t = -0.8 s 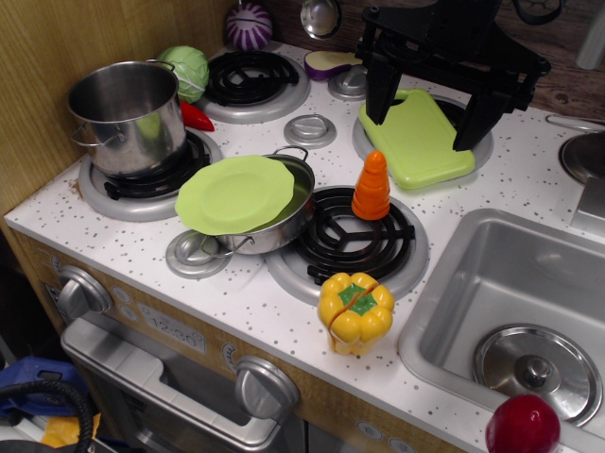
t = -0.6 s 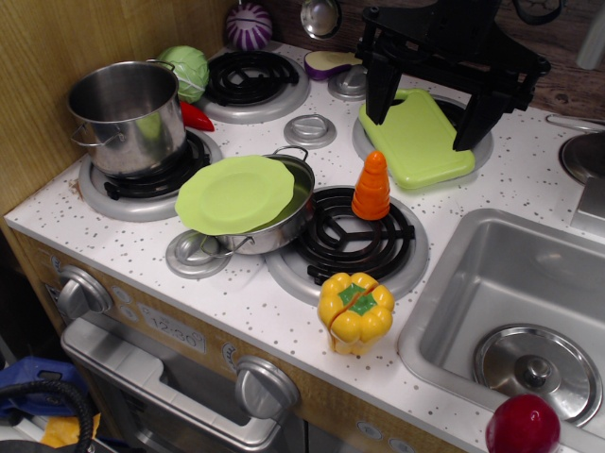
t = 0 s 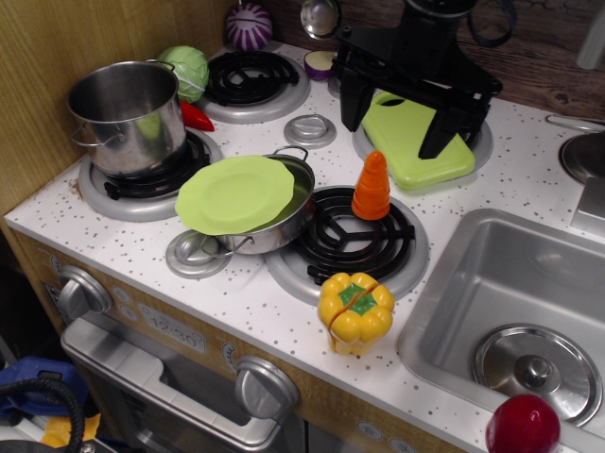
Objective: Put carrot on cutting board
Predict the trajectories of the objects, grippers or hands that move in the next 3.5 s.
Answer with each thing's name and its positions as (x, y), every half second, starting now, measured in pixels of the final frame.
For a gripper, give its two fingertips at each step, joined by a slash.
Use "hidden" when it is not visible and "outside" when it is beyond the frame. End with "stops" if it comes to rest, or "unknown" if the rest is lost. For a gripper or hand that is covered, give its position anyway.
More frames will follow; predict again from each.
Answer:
orange toy carrot: (372, 187) (372, 187) (371, 187) (369, 185) (378, 151) (392, 134) (395, 122) (402, 113)
black robot gripper: (351, 130)/(425, 159) (339, 153)/(407, 179) (336, 173)/(393, 195) (346, 185)/(386, 201) (356, 150)/(393, 165) (371, 133)/(407, 149) (376, 120)/(407, 137) (383, 111)/(414, 128)

